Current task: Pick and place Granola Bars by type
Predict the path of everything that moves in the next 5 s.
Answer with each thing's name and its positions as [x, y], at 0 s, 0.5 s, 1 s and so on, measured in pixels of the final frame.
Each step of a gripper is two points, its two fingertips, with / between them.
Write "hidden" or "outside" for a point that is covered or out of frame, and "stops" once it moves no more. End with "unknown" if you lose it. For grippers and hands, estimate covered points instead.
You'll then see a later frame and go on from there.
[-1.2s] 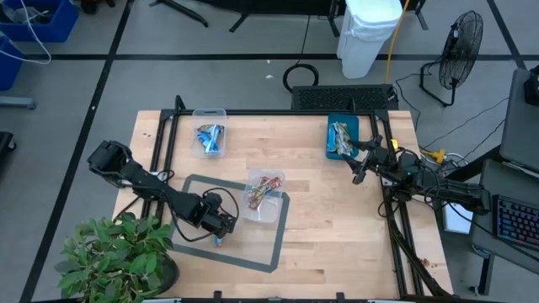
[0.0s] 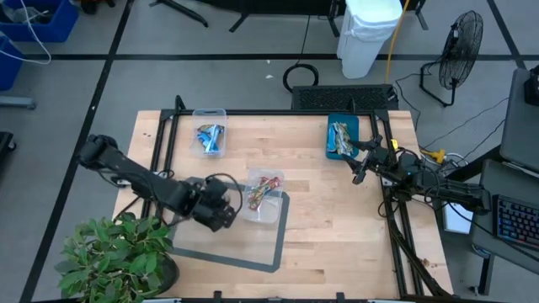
robot's left gripper: [227, 202]/[227, 202] [250, 173]/[250, 174] [267, 178]/[268, 178] [274, 194]/[274, 194] [274, 197]/[274, 197] [274, 197]/[274, 198] [274, 198]/[274, 199] [274, 198]/[275, 201] [261, 182]/[263, 187] [227, 176]/[229, 181] [212, 173]/[213, 178]

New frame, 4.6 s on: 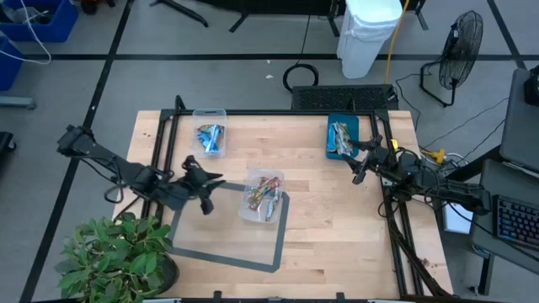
robot's left gripper: [224, 175]/[226, 180] [210, 174]/[211, 178] [206, 175]/[206, 180] [209, 177]/[209, 182] stops

